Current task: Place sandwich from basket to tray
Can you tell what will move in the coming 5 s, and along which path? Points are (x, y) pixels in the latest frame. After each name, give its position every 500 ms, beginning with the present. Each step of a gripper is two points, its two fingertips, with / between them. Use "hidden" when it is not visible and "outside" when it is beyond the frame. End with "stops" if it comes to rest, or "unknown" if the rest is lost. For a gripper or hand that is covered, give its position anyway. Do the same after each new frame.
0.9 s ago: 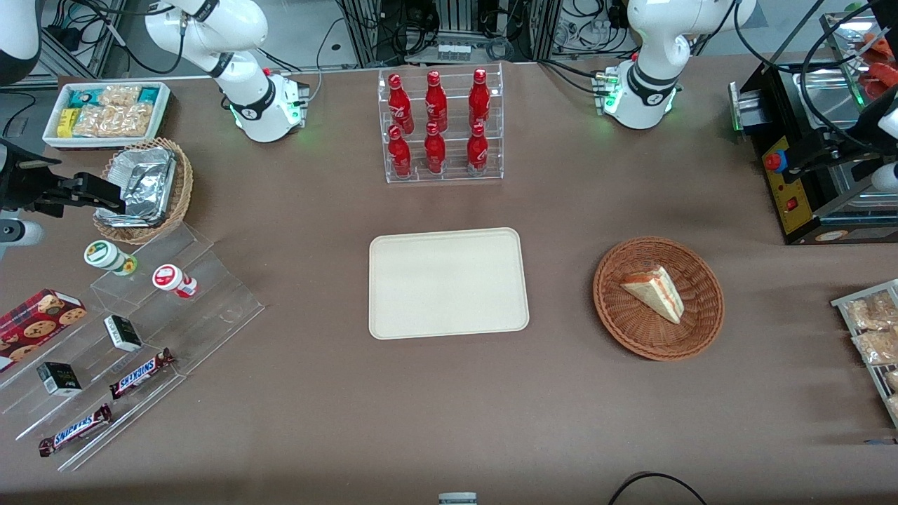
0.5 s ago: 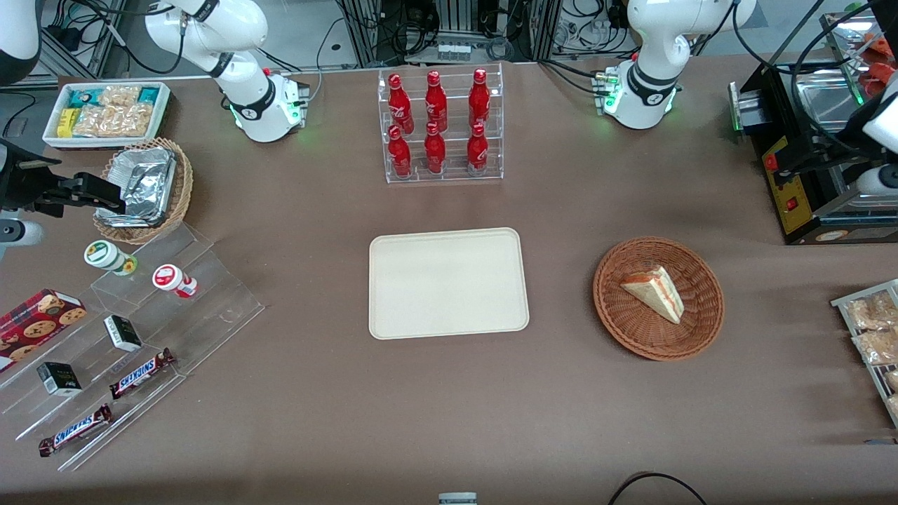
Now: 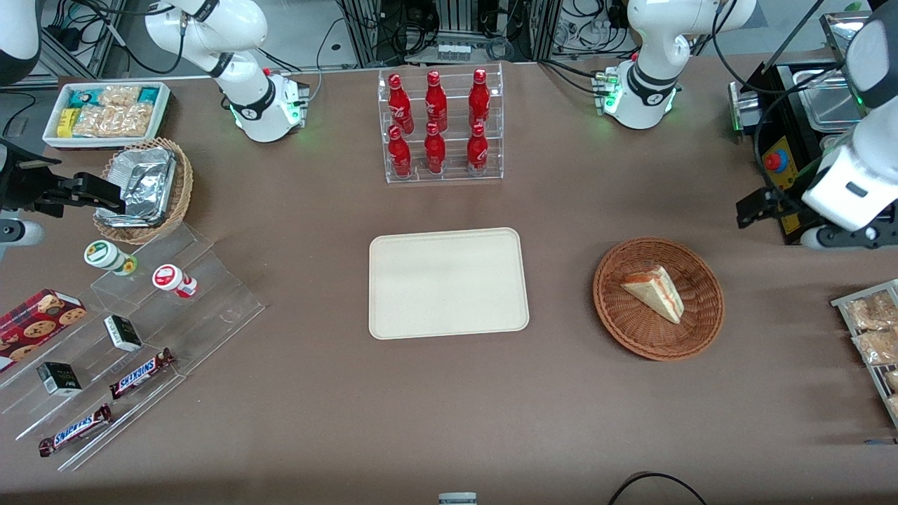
triangular sandwich: (655, 292) (655, 292) (655, 292) (655, 292) (655, 292) (655, 292) (659, 294) (663, 295) (653, 300) (576, 305) (496, 300)
gripper: (742, 222)/(798, 219) (721, 252)/(768, 239) (699, 272)/(733, 248) (669, 296)/(693, 266) (658, 292)/(679, 263) (652, 296)/(673, 267) (646, 296)/(665, 270) (653, 291)/(661, 281) (667, 288)/(672, 283) (562, 286)/(569, 282) (483, 280)/(489, 278)

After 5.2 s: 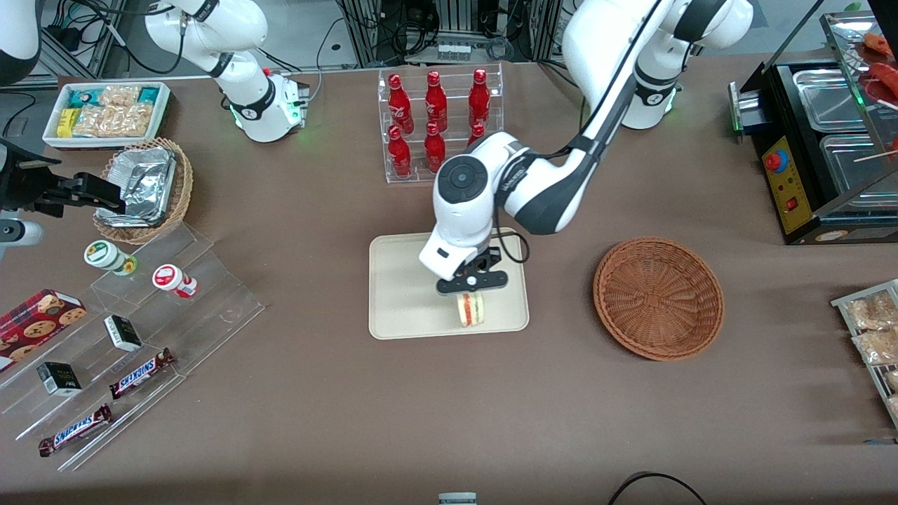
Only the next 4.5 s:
triangular sandwich: (470, 296) (447, 289) (441, 283) stops
gripper: (464, 276)/(471, 275) (445, 274)/(452, 274) (439, 268)/(445, 268) (427, 267)/(449, 267) (434, 268)/(476, 260) (533, 280)/(577, 257) (665, 272)/(715, 248) (754, 227)/(811, 212) (759, 206)/(813, 195) (777, 215)/(834, 209)

